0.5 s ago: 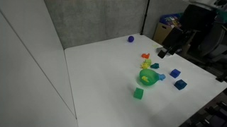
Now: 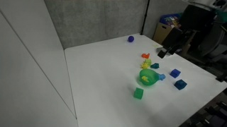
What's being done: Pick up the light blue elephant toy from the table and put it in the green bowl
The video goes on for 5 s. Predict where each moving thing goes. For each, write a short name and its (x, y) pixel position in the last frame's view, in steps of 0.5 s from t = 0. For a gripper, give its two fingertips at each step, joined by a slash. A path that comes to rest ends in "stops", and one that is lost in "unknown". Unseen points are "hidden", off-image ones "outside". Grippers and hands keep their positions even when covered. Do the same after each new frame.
gripper: (171, 54)/(161, 57) (166, 48)/(155, 51) (161, 47)/(149, 50) (159, 49)/(147, 52) (162, 54)/(150, 56) (166, 58)/(155, 59) (165, 59)/(153, 58) (165, 60)/(153, 58) (165, 64)/(155, 63) (167, 72)/(156, 70) (166, 75)/(156, 73)

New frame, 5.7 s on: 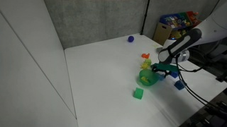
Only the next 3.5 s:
light blue elephant toy: (161, 77) (161, 77) (158, 71) (154, 67) (152, 70) (153, 77) stops
gripper: (164, 77)/(154, 75) (162, 77)/(156, 75) (159, 72)/(155, 71) (154, 65)/(150, 64) (152, 68)/(148, 67) (158, 66)/(147, 64) (168, 53)/(156, 53) (183, 35)/(170, 36)

